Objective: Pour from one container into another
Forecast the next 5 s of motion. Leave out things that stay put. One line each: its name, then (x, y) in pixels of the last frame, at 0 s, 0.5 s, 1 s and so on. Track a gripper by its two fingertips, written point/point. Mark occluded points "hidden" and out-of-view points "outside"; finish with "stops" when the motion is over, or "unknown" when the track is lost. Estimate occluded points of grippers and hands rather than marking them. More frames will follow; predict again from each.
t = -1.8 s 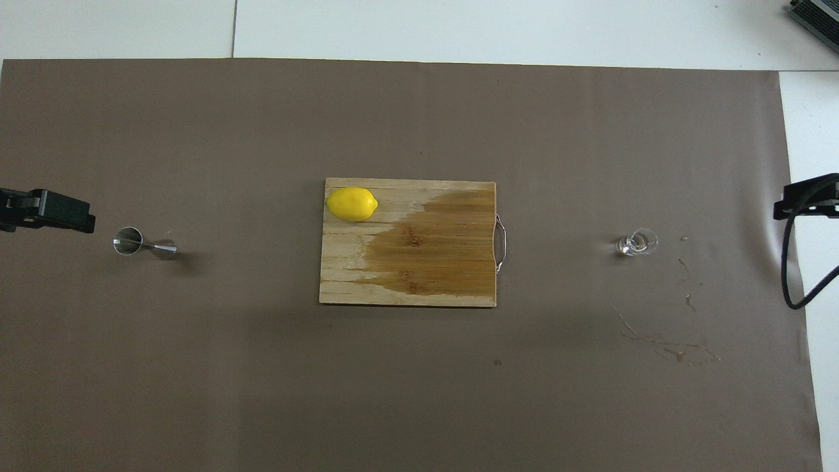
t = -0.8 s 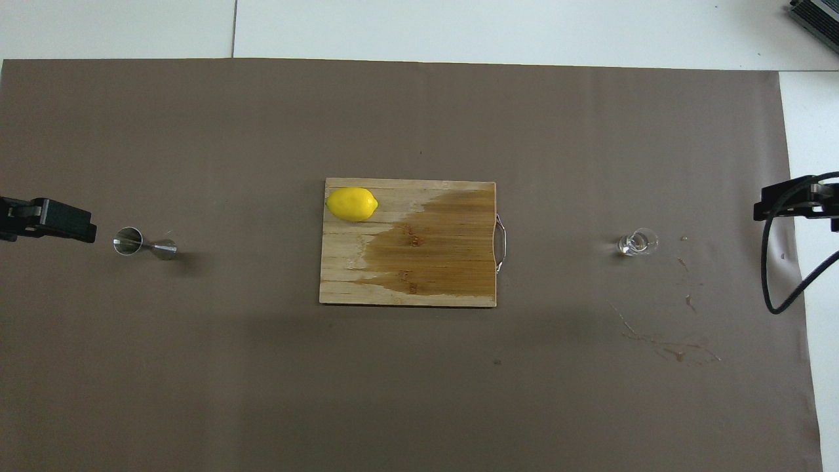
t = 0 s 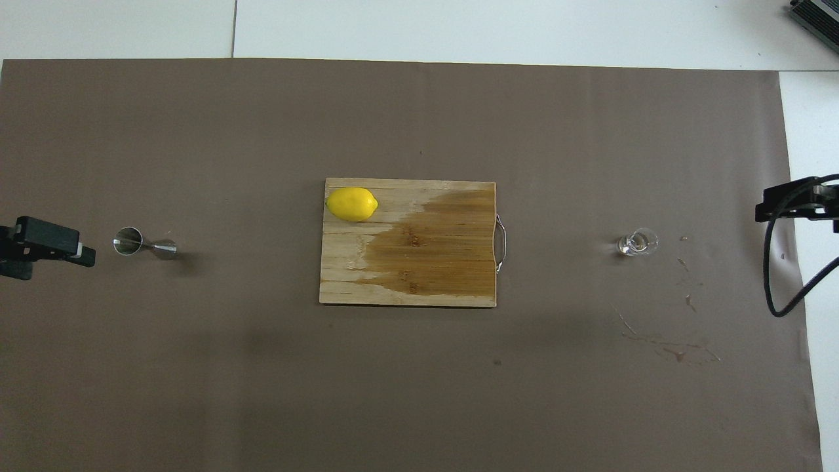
robot's left gripper: (88, 258)/(29, 272) (93, 257)/(48, 286) (92, 236)/(59, 285) (82, 228)/(59, 285) (75, 224)/(64, 282) (89, 208)/(80, 266) (90, 204)/(85, 258) (103, 201)/(97, 254) (116, 199)/(111, 249) (128, 207)/(122, 256) (135, 210)/(128, 259)

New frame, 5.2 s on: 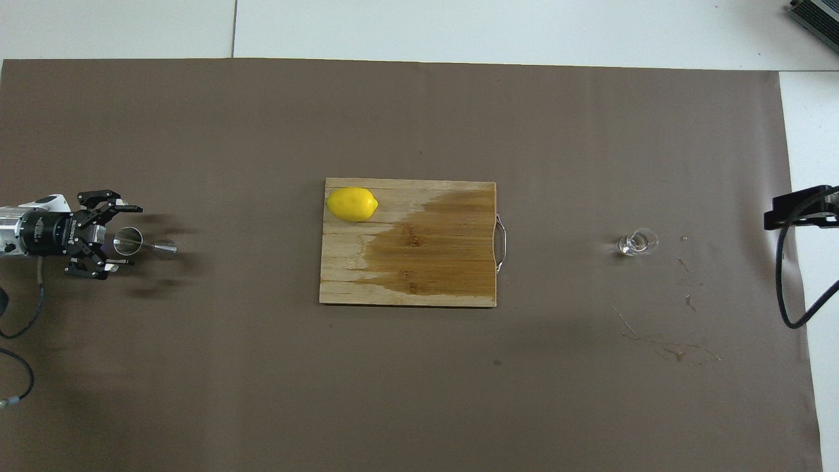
steel jigger: (143, 244) (143, 244) (143, 244) (143, 244) (143, 244) (143, 242) (143, 240) (145, 234) (159, 219) (202, 214) (270, 215)
robot's left gripper: (137, 211)/(129, 260) (134, 213)/(125, 263) (133, 214)/(125, 263) (135, 216)/(127, 261) (137, 221)/(131, 256) (138, 223)/(133, 252) (138, 224)/(134, 250) (138, 218)/(134, 244) (154, 199)/(149, 228) (199, 194)/(194, 224) (271, 194)/(269, 224)

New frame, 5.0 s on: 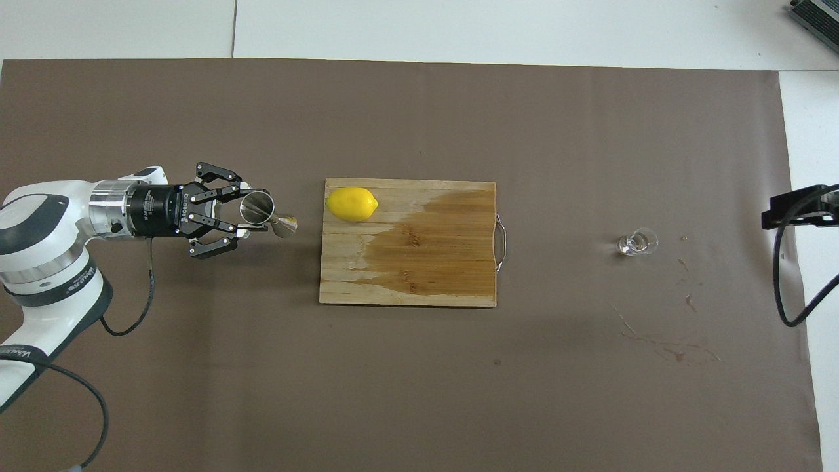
steel jigger: (266, 215) (331, 221) (378, 220) (397, 227) (406, 228) (412, 226) stops
robot's left gripper: (267, 194)/(265, 224) (330, 201)/(332, 230) (378, 204)/(383, 232) (398, 212)/(403, 239) (410, 214)/(415, 240) (416, 209)/(421, 234) (415, 208)/(421, 233) (414, 206)/(420, 231) (408, 202)/(417, 238) (403, 196)/(415, 244) (394, 188)/(407, 236)

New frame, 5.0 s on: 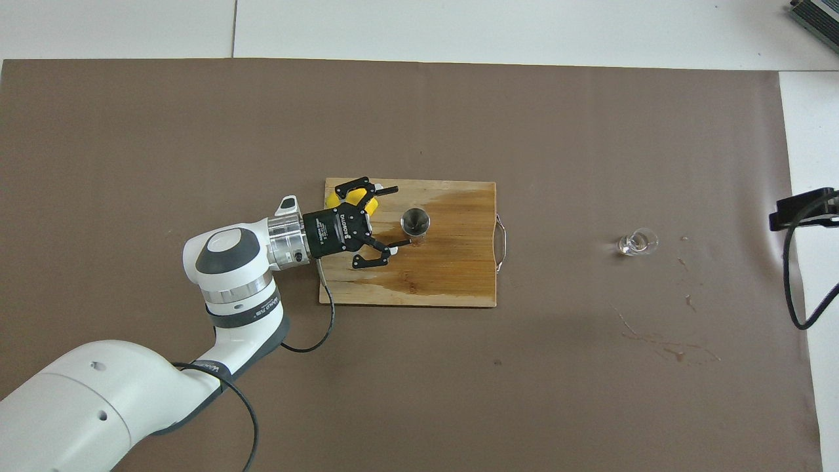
robot's left gripper: (396, 188)/(408, 237) (356, 180)/(366, 231) (293, 179)/(297, 232) (266, 190)/(257, 241) (230, 198)/(202, 241) (203, 196)/(159, 227) (181, 183)/(125, 200) (172, 170)/(108, 179) (155, 187)/(85, 191) (112, 199)/(40, 202) (107, 225)/(34, 228)
robot's right gripper: outside/(778, 222) outside/(778, 222) outside/(773, 218) (797, 175)/(734, 181) (734, 174)/(687, 195) (697, 179)/(666, 213) (682, 202)/(666, 245) (685, 227)/(679, 274) (663, 220)/(657, 265) (655, 218)/(650, 262) (645, 214)/(639, 258)

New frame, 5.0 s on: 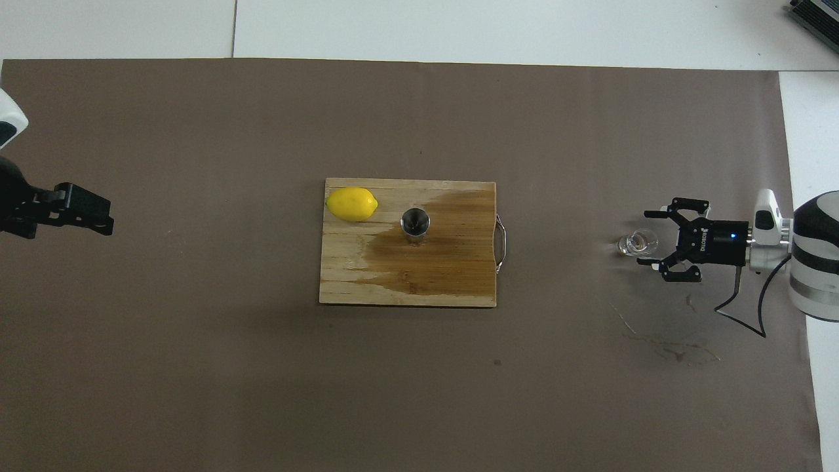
small clear glass: (638, 243) (638, 243) (638, 243) (638, 242) (638, 241) (639, 239) (648, 224) (636, 207) (595, 198) (540, 196) (496, 204)
robot's left gripper: (105, 226)/(32, 230) (93, 229)/(20, 234) (92, 229)/(19, 235) (93, 230)/(20, 235) (93, 230)/(20, 235) (93, 230)/(20, 235) (55, 230)/outside (56, 230)/outside (58, 230)/outside (74, 216)/(0, 224) (74, 187)/(0, 194)
robot's right gripper: (644, 214)/(638, 257) (638, 212)/(632, 254) (633, 218)/(627, 255) (637, 220)/(632, 256) (634, 226)/(630, 251) (634, 226)/(631, 248) (645, 211)/(641, 235) (640, 186)/(635, 212) (593, 178)/(589, 204) (531, 183)/(526, 210) (489, 195)/(484, 222)

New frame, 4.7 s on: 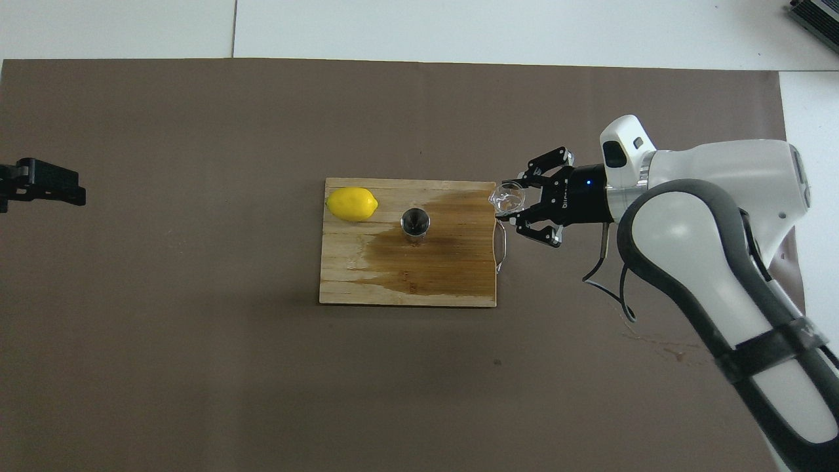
small clear glass: (507, 199) (484, 209) (463, 216) (450, 215) (443, 213) (439, 212) (435, 208) (432, 208) (431, 212) (429, 216) (428, 220)
robot's right gripper: (505, 187)/(500, 214) (476, 203)/(471, 230) (463, 205)/(456, 232) (455, 203)/(447, 229) (448, 201)/(439, 227) (445, 203)/(436, 228) (442, 194)/(432, 219) (439, 196)/(429, 221) (441, 202)/(430, 227) stops

